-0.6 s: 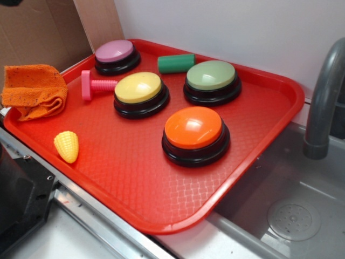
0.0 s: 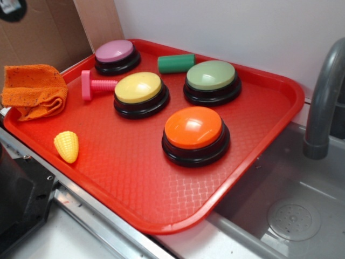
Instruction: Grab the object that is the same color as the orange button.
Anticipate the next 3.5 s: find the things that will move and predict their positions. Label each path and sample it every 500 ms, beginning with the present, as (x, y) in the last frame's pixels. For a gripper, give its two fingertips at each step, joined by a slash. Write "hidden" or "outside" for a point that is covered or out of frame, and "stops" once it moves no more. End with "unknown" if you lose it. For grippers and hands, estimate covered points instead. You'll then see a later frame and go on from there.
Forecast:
orange knitted cloth: (34, 91) (34, 91) (34, 91) (39, 90) (44, 89) (47, 89) (47, 89) (51, 95)
robot's right gripper: outside/(20, 14) (5, 42)/(37, 53) (5, 79)/(35, 90) (18, 100)/(46, 111) (37, 101)/(54, 110) (41, 105)/(51, 110) (42, 106)/(49, 109) (46, 98)/(53, 100)

